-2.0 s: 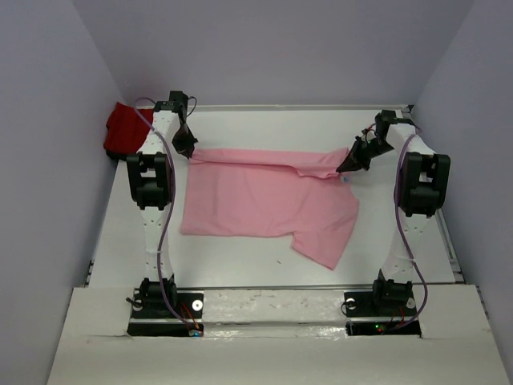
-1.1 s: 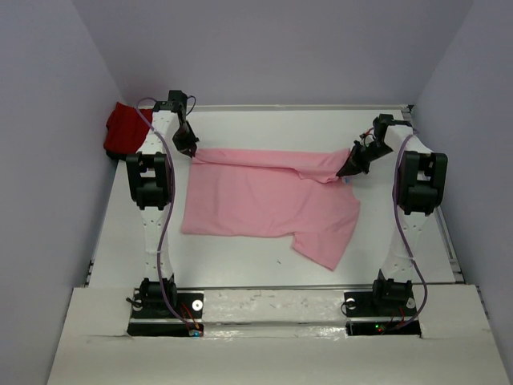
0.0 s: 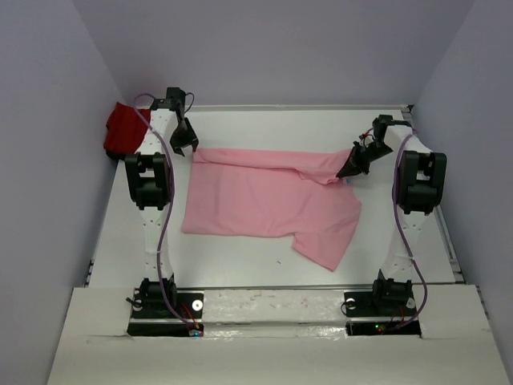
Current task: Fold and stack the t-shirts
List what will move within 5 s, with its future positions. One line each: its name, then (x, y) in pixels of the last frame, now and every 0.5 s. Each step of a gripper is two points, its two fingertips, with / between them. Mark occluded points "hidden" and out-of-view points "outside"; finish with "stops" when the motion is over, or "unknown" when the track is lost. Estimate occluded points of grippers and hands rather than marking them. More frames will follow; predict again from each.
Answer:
robot's left gripper: (184, 155)/(194, 151) (185, 141)/(197, 135) (197, 142)/(202, 139) (209, 157)/(209, 157) (211, 166)/(211, 166) (205, 168)/(205, 168) (206, 166)/(206, 166) (231, 147)/(232, 146) (280, 158)/(282, 156) (281, 173)/(286, 171) (286, 173)/(293, 167)
robot's right gripper: (338, 177)/(338, 177) (337, 178)/(337, 178) (337, 179)/(337, 179) (336, 179)/(336, 179) (335, 179)/(335, 179) (335, 180)/(337, 182) (334, 170)/(342, 176) (338, 155)/(345, 160) (334, 168)/(341, 174) stops

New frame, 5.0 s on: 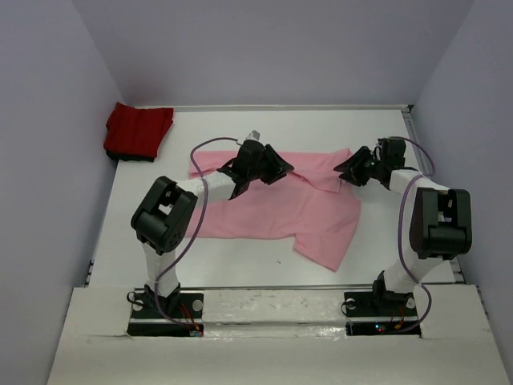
robot's left gripper: (286, 173)/(293, 167) (298, 179)/(304, 174) (302, 178)/(306, 174) (299, 182)/(303, 179) (300, 182)/(304, 180) (302, 179)/(306, 177) (303, 180)/(306, 177) (305, 178)/(305, 178) (305, 178)/(305, 178) (303, 175)/(303, 175) (305, 173)/(305, 173)
robot's right gripper: (334, 169)/(339, 175) (333, 170)/(338, 176) (333, 169)/(338, 175) (333, 169)/(338, 175) (333, 169)/(338, 175) (333, 169)/(338, 175) (333, 169)/(338, 176) (334, 170)/(339, 177) (335, 174)/(341, 180) (336, 176)/(341, 183) (334, 183)/(339, 188)

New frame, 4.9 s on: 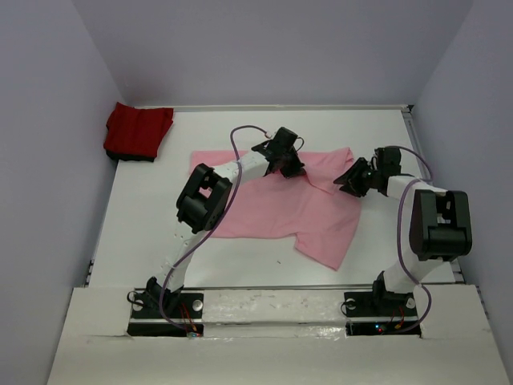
robot's left gripper: (305, 173)/(305, 173) (306, 174)/(306, 174) (305, 174)/(305, 174) (305, 174)/(305, 174) (306, 176)/(306, 176) (306, 178)/(306, 178) (308, 180)/(308, 180) (303, 183)/(313, 178) (293, 167)/(301, 164) (277, 160)/(284, 156) (265, 160)/(271, 157)
robot's right gripper: (334, 181)/(340, 187) (333, 186)/(337, 192) (332, 189)/(335, 192) (332, 192)/(332, 192) (335, 186)/(335, 186) (336, 187)/(336, 187) (334, 186)/(338, 190) (334, 186)/(338, 190) (336, 179)/(340, 183) (337, 158)/(341, 161) (336, 153)/(340, 157)

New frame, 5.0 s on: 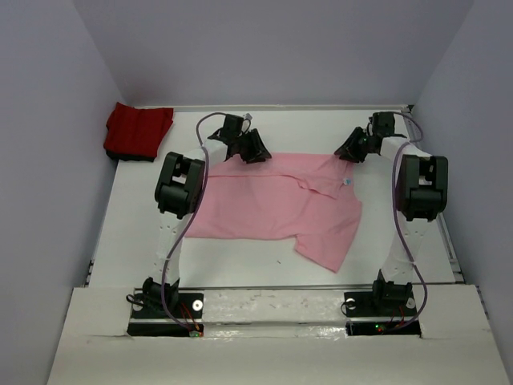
robot's right gripper: (336, 153)/(340, 157) (352, 151)/(357, 156) (349, 148)/(353, 153) (345, 150)/(349, 155) (346, 143)/(350, 147) (344, 143)/(348, 147) (338, 148)/(342, 152) (340, 152)/(340, 152) (347, 152)/(347, 152) (347, 148)/(351, 151) (353, 141)/(358, 145)

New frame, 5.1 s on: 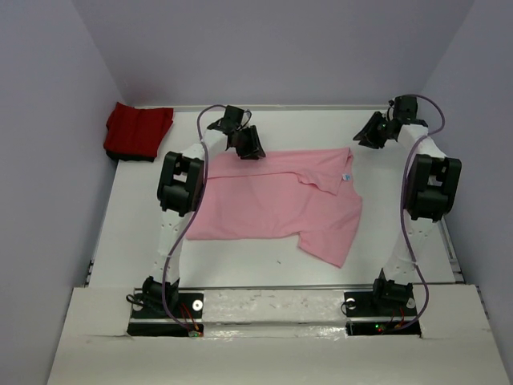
robot's left gripper: (257, 158)/(265, 155) (230, 144)/(239, 140) (212, 202)/(221, 193) (196, 210)/(205, 200) (181, 239)/(191, 227) (180, 243)/(190, 230) (180, 239)/(187, 229) (186, 236)/(190, 231) (189, 232)/(189, 232) (188, 227)/(188, 227) (188, 224)/(188, 224)
robot's right gripper: (355, 140)/(359, 143) (348, 164)/(352, 168) (347, 179)/(353, 186) (347, 203)/(357, 214) (348, 223)/(358, 235) (350, 232)/(360, 244) (353, 227)/(364, 238) (352, 227)/(363, 239) (343, 219)/(357, 228) (330, 230)/(351, 233) (333, 255)/(360, 256)

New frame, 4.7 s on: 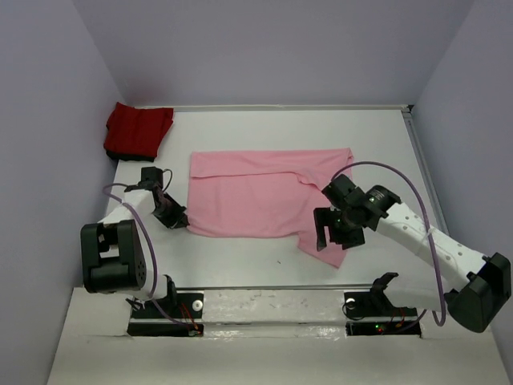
robot's left gripper: (188, 224)/(188, 224) (189, 224)/(189, 224) (194, 222)/(194, 222) (195, 217)/(195, 217) (195, 218)/(195, 218) (196, 215)/(196, 215) (196, 213)/(196, 213) stops
robot's right gripper: (321, 247)/(345, 246) (333, 257)/(359, 257) (331, 263)/(356, 259) (320, 261)/(344, 264) (324, 259)/(343, 263) (334, 253)/(350, 258) (337, 255)/(350, 260) (335, 258)/(348, 262) (333, 260)/(345, 263) (335, 262)/(342, 264) (337, 264)/(341, 265)

